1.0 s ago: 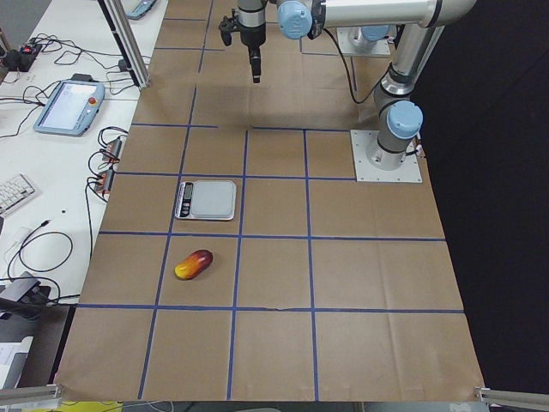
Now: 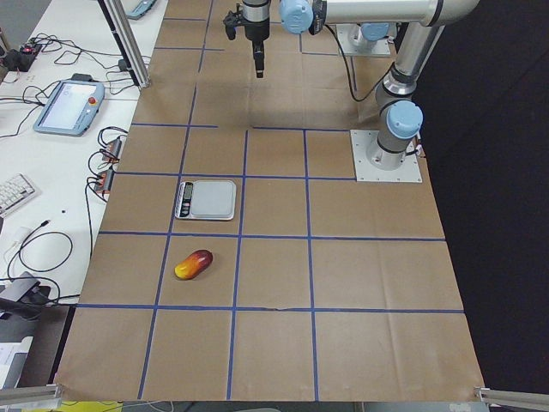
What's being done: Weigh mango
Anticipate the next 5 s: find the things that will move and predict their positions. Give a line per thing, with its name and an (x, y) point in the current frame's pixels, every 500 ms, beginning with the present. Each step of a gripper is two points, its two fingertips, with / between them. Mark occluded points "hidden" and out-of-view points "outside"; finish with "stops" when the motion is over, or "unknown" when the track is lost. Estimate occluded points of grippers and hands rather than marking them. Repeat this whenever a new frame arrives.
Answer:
red and yellow mango: (194, 264) (194, 264) (194, 264) (194, 264) (194, 263) (195, 254) (196, 244) (207, 206) (209, 195) stops
robot gripper: (260, 77)/(260, 70) (251, 101)/(250, 94) (232, 164)/(229, 152) (213, 227)/(207, 210) (195, 281)/(189, 261) (194, 271)/(189, 252) (192, 261)/(189, 244) (202, 221)/(200, 204) (213, 180)/(212, 166) (224, 139)/(223, 128) (236, 99)/(235, 91)

